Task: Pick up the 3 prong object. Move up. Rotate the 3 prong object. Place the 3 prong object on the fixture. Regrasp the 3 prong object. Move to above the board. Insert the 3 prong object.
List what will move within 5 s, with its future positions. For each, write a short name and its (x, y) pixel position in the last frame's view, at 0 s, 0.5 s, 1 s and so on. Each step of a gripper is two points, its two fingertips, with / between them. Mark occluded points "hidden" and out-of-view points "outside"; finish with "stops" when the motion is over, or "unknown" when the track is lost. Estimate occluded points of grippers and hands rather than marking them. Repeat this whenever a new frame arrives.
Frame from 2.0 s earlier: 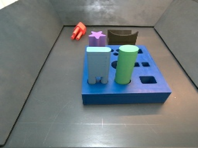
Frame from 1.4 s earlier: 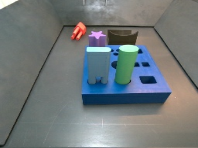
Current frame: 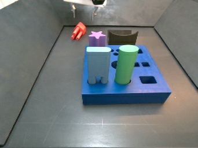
red three-prong object: (79, 31) (79, 31) (79, 31) (78, 31) (78, 28) (77, 25) (77, 21) (77, 24) (77, 25) (77, 24) (76, 24)
gripper: (92, 21)/(77, 18) (90, 28)/(75, 25) (87, 33)/(72, 30) (84, 32)/(77, 31) (84, 32)/(77, 31) (83, 29)/(76, 28) (83, 23)/(76, 22) (85, 27)/(78, 25) (84, 27)/(79, 25) (83, 28)/(80, 25) (82, 28)/(81, 25)

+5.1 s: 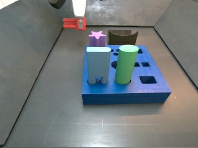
red three-prong object: (75, 24) (76, 23) (78, 23) (79, 23) (80, 23) (81, 24) (81, 28) (82, 32) stops
gripper: (82, 28)/(82, 25) (80, 27)/(83, 25) (79, 27)/(84, 25) (78, 27)/(85, 25) (78, 26)/(85, 26) (78, 26)/(85, 26) (78, 32)/(85, 32) (79, 35)/(86, 36) (79, 36)/(86, 36) (79, 36)/(86, 36) (74, 31)/(90, 31)

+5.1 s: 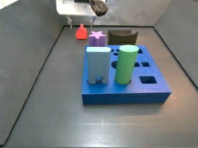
gripper: (74, 29)/(90, 30) (72, 17)/(90, 18) (71, 16)/(89, 16) (73, 18)/(88, 15) (75, 19)/(86, 14) (77, 19)/(83, 14) (81, 19)/(80, 14) (84, 19)/(78, 14) (86, 19)/(75, 14) (88, 18)/(73, 15) (89, 17)/(72, 16)

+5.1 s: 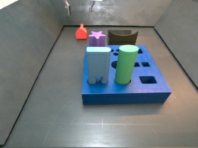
red three-prong object: (82, 32) (82, 32) (82, 32) (82, 32) (82, 27) (81, 19) (81, 11) (81, 3) (87, 2) (97, 6) (106, 9)
gripper: (89, 17)/(72, 16) (89, 22)/(72, 21) (89, 31)/(73, 30) (90, 38)/(74, 37) (86, 34)/(78, 33) (85, 25)/(78, 25) (85, 13)/(77, 13) (84, 1)/(75, 0) (93, 7)/(84, 8) (102, 12)/(93, 12) (111, 15)/(102, 16)

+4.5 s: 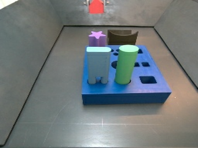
red three-prong object: (97, 6) (106, 9) (117, 0) (125, 0) (124, 6) (123, 19) (123, 28) (123, 30) stops
gripper: (102, 12)/(93, 12) (111, 15)/(102, 16) (122, 5)/(113, 6) (131, 4)/(121, 5) (131, 6)/(121, 7) (129, 24)/(120, 24) (128, 33)/(120, 33) (133, 34)/(115, 34) (137, 21)/(117, 20) (140, 8)/(118, 7) (142, 1)/outside

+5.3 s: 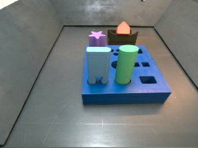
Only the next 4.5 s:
gripper: (142, 2)/outside (141, 1)/outside outside outside outside outside (132, 14)/(112, 13) (130, 26)/(112, 26) (130, 31)/(112, 31) (126, 30)/(118, 30)

